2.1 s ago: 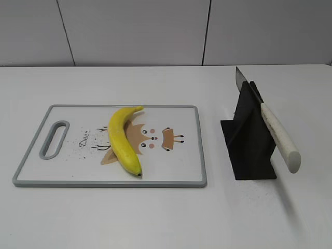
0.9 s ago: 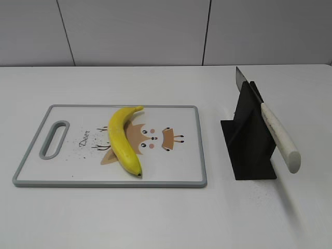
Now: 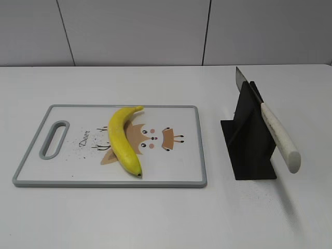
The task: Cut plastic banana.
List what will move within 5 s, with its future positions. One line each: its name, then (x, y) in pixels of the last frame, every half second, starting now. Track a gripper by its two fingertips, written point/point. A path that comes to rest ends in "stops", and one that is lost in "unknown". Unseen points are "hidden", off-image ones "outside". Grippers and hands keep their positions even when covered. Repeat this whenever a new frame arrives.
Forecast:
knife with white handle: (269, 120) (269, 120) (269, 120) (269, 120) (269, 120) (269, 120) (269, 120) (269, 113) (264, 80) (260, 47) (214, 57)
robot's right gripper: outside outside outside (271, 105)/(308, 100) (258, 140)/(293, 135) (259, 147)/(284, 145) (266, 147)/(278, 145) (267, 144)/(279, 143) (278, 121)/(290, 120) (268, 57)/(278, 55) (221, 64)/(225, 57)

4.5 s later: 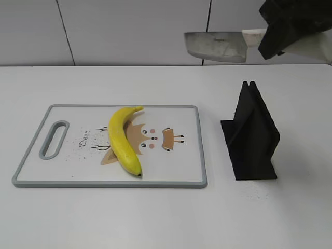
knife with white handle: (259, 46) (212, 58) (165, 70) (134, 80) (132, 84) (135, 89) (143, 104) (145, 115) (142, 123) (142, 121) (142, 109)
robot's left gripper: outside outside outside (63, 64)/(68, 99) (82, 95)/(82, 115) (87, 103)/(87, 103) (94, 117)/(94, 117) (106, 132)/(106, 132) (109, 140)/(109, 140) (110, 141)/(110, 141) (104, 127)/(104, 127)
robot's right gripper: (266, 56)/(276, 53) (220, 65)/(223, 59) (197, 82)/(197, 75) (173, 84)/(172, 78) (168, 87)/(166, 80) (173, 90)/(173, 83) (177, 108)/(178, 100) (181, 121)/(181, 114) (181, 131)/(181, 124) (180, 131)/(181, 123) (177, 113)/(177, 106)

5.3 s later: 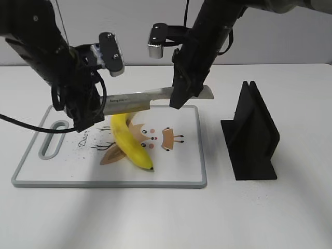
knife with white handle: (143, 101) (146, 86) (170, 49) (218, 47) (264, 51) (283, 82) (286, 85) (280, 97) (272, 113) (268, 120) (268, 120)
robot's left gripper: (102, 100)/(104, 121) (90, 58)/(96, 93) outside/(50, 27) outside outside outside outside stops
robot's right gripper: (175, 106)/(175, 100) (176, 92)/(177, 87) (192, 64)/(196, 59) (217, 50)/(225, 48) (267, 66)/(278, 66) (283, 100)/(294, 100) (286, 102)/(297, 102) (279, 113)/(290, 113) (268, 129)/(279, 129) (256, 134)/(295, 134) (315, 158)/outside

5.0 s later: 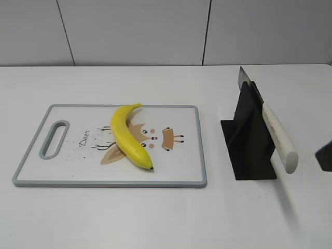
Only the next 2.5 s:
robot's right gripper: (321, 162)/outside outside outside outside stops

